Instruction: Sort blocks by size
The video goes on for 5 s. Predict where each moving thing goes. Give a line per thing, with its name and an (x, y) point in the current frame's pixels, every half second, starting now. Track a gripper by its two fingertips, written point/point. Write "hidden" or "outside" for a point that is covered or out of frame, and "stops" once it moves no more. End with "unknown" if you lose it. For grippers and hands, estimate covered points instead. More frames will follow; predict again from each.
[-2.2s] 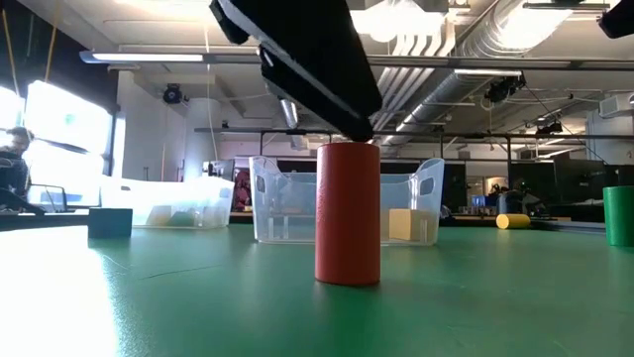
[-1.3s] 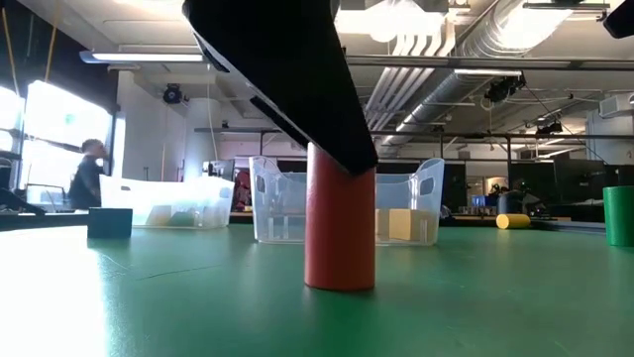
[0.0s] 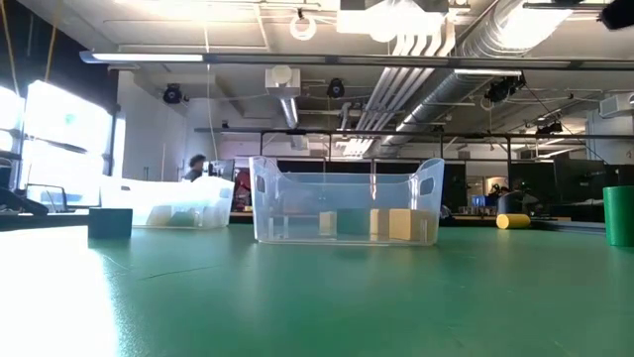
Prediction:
robot's left gripper: outside outside outside outside outside outside (253, 26)/outside (286, 68)/(292, 51) (157, 133)/(143, 130) (128, 186)/(107, 193) (127, 215)/(100, 222)
robot's right gripper: outside/(609, 22) outside/(603, 7) outside/(604, 3) outside/(604, 3) outside/(604, 3) outside/(604, 4) (601, 1)/(553, 35) (485, 112)/(475, 102) (435, 141)/(433, 127) (449, 132)/(444, 119) (464, 128)/(455, 115)

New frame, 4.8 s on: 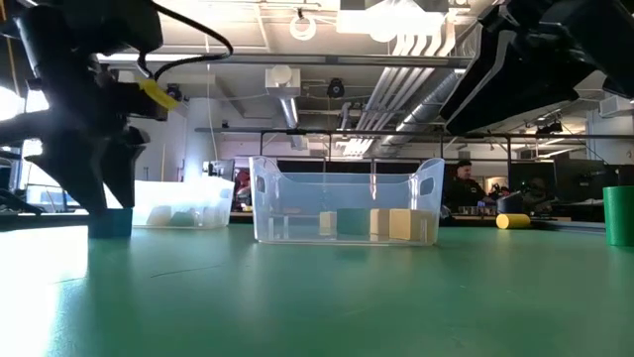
blue cube block: (110, 223) (106, 223) (193, 97) (290, 85) (323, 171) (324, 205) (325, 211) (323, 222) stops
robot's left gripper: (130, 206)/(104, 215) (120, 219)/(102, 223) (197, 112)/(191, 108) (306, 69)/(302, 66) (331, 180)/(330, 180) (328, 204)/(326, 206) (335, 202)/(334, 203) (330, 203)/(329, 205) (325, 140)/(323, 135) (359, 46)/(358, 28) (337, 67)/(349, 49)
robot's right gripper: (451, 131)/(445, 118) (528, 102)/(508, 91) outside outside outside outside outside outside (604, 86)/(577, 83) (601, 153)/(583, 148) (541, 156)/(523, 145)

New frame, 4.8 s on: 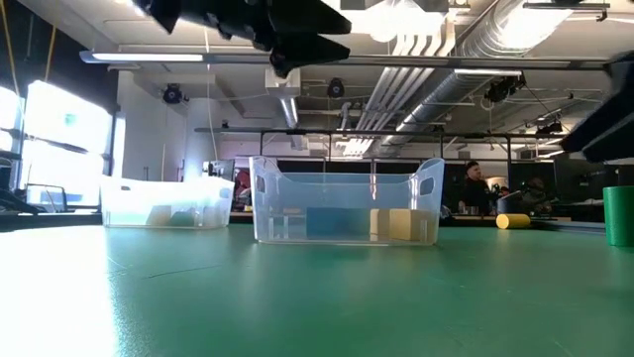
robot's left gripper: (351, 52)/(352, 30) (327, 72)/(340, 56) (322, 77)/(335, 62) (321, 75)/(335, 60) (321, 66)/(333, 50) stops
robot's right gripper: (584, 158)/(563, 151) (478, 100)/(468, 98) (478, 176)/(488, 172) (486, 209)/(498, 201) (518, 216)/(505, 205) (519, 231)/(506, 224) (519, 229)/(519, 229) (531, 220)/(523, 211) (530, 229)/(525, 219) (497, 220)/(497, 216) (500, 215)/(511, 209)

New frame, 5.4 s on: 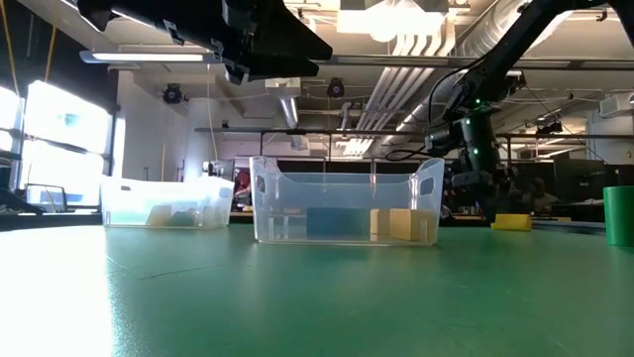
yellow cylinder block: (511, 222) (514, 222) (513, 222) (513, 222) (468, 198) (393, 86) (328, 31) (224, 93) (201, 171) (195, 196) (187, 207)
robot's left gripper: (320, 69)/(331, 54) (320, 69)/(331, 54) (320, 69)/(331, 54) (320, 69)/(331, 54) (320, 69)/(331, 54) (317, 59)/(328, 44) outside outside outside outside outside
robot's right gripper: (493, 223)/(502, 219) (497, 221)/(500, 220) (494, 222)/(497, 220) (502, 232)/(502, 229) (465, 214)/(467, 214) (380, 77)/(378, 83) outside (197, 40)/(194, 59) (182, 105)/(175, 121) (186, 118)/(175, 131) outside

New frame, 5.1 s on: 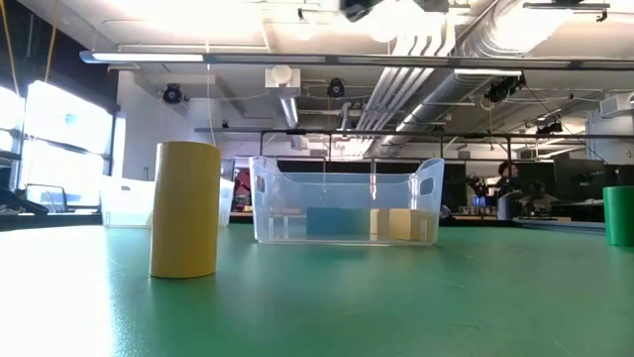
yellow cylinder block: (185, 209) (185, 209) (185, 209) (185, 209) (191, 202) (196, 195) (83, 86) hidden hidden hidden hidden
robot's left gripper: outside outside (227, 76)/(171, 13) (222, 153)/(168, 137) (223, 166)/(191, 152) (218, 163)/(200, 155) outside outside outside outside outside
robot's right gripper: outside outside/(454, 3) outside/(448, 11) outside/(448, 13) outside/(448, 13) outside/(448, 14) outside/(447, 14) outside/(449, 16) outside/(442, 20) stops

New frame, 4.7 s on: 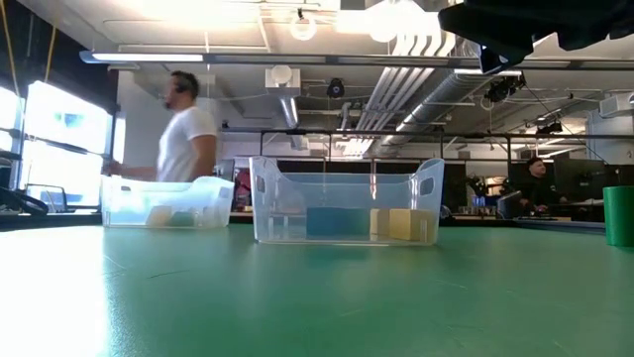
robot's left gripper: outside outside outside (288, 23)/outside (322, 51)/(326, 30) (322, 53)/(326, 32) (322, 53)/(326, 33) (322, 54)/(325, 34) (321, 53)/(325, 33) (320, 30)/(320, 11) (341, 26)/(343, 7)
robot's right gripper: outside/(443, 19) outside/(442, 19) outside/(442, 19) outside/(453, 14) outside outside outside outside outside (607, 212)/(606, 212) (579, 206)/(567, 207)

